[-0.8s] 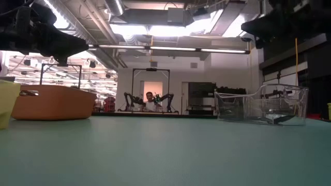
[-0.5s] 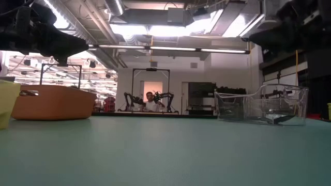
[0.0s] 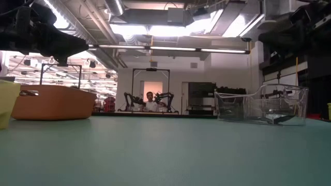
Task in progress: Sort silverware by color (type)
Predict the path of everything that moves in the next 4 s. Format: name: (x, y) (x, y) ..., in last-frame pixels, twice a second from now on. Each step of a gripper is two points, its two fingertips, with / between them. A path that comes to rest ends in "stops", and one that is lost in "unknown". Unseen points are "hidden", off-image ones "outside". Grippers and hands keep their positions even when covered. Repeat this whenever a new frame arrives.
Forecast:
robot's right gripper: (259, 39)/(259, 39) (263, 42)/(263, 42) (266, 49)/(266, 49) stops

